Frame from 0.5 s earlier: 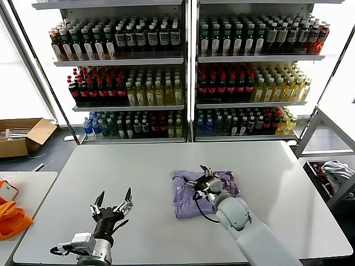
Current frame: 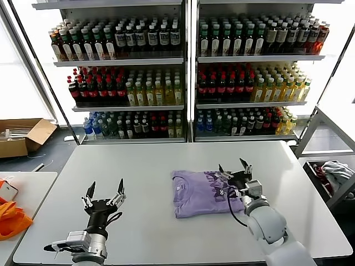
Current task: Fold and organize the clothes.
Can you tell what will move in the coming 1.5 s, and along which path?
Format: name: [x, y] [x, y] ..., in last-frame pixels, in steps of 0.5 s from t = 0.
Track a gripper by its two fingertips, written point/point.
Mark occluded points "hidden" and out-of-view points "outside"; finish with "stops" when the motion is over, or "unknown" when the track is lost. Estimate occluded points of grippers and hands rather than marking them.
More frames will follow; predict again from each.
robot's right gripper: [238, 160]/[218, 165] [275, 165]/[252, 167] [283, 167]/[259, 168] [283, 168]/[259, 170]

